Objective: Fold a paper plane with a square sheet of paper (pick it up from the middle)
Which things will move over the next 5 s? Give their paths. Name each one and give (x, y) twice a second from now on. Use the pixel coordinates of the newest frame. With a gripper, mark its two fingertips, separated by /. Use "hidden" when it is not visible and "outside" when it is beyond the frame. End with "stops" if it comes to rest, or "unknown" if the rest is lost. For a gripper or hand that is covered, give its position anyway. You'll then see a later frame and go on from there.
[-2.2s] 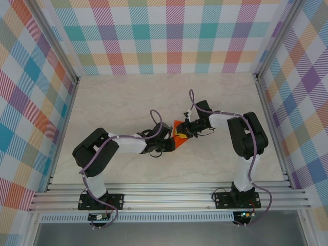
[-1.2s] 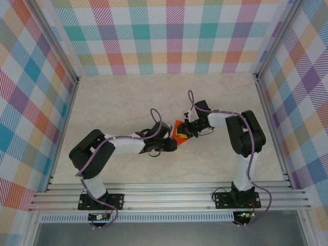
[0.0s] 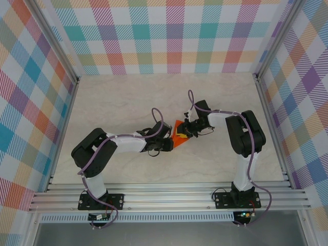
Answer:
robot's left gripper: (170, 146)/(171, 146) (170, 146)/(172, 146) (169, 146)/(173, 146) (171, 145)/(172, 145) (172, 147)/(172, 147) (170, 147)/(172, 147) (163, 137)/(166, 136) (170, 140)/(176, 139) (172, 144)/(176, 143) (175, 144)/(175, 144) (175, 144)/(175, 144)

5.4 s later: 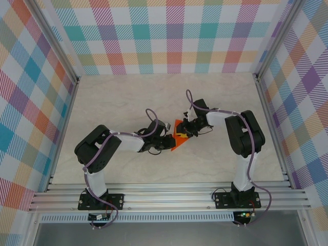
robot's left gripper: (175, 144)/(175, 144) (175, 144)/(176, 144) (175, 143)/(175, 143) (174, 143)/(176, 142) (173, 143)/(176, 143) (173, 144)/(173, 144) (173, 144)/(174, 144) (165, 142)/(168, 141) (173, 141)/(173, 141) (175, 145)/(176, 145) (175, 147)/(175, 147)

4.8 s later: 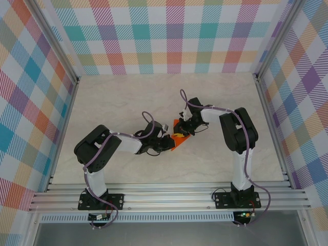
robot's right gripper: (174, 135)/(175, 135) (174, 135)/(175, 135) (174, 135)/(175, 135) (174, 135)/(175, 135) (174, 134)/(176, 135) (180, 120)/(182, 121) (174, 132)/(176, 133) (176, 131)/(178, 132) (180, 122)/(182, 124) (183, 117)/(186, 119) (187, 114)/(190, 116)

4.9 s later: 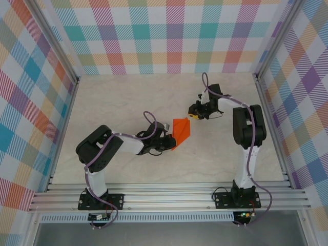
robot's left gripper: (175, 144)/(175, 144) (175, 144)/(175, 144) (175, 145)/(175, 145) (175, 145)/(175, 145) (171, 146)/(173, 145) (174, 137)/(175, 136) (171, 141)/(172, 141) (172, 142)/(173, 142) stops
robot's right gripper: (187, 114)/(190, 116) (177, 125)/(180, 127) (180, 125)/(183, 126) (190, 113)/(193, 115) (191, 121)/(196, 125) (188, 132)/(194, 137) (186, 133)/(191, 137) (184, 135)/(190, 139) (185, 135)/(190, 139) (178, 130)/(181, 132) (176, 132)/(178, 133)

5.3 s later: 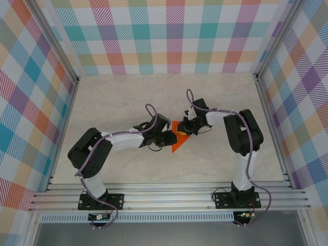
robot's left gripper: (174, 142)/(176, 141) (176, 147)/(177, 147) (175, 149)/(176, 149) (175, 149)/(175, 149) (174, 149)/(175, 149) (174, 149)/(175, 149) (171, 144)/(175, 144) (175, 136)/(177, 136) (173, 141)/(174, 140) stops
robot's right gripper: (177, 132)/(178, 133) (177, 132)/(178, 133) (173, 133)/(175, 133) (176, 132)/(178, 133) (180, 122)/(182, 123) (186, 115)/(190, 117) (190, 125)/(197, 128) (187, 131)/(193, 135) (185, 135)/(191, 140) stops

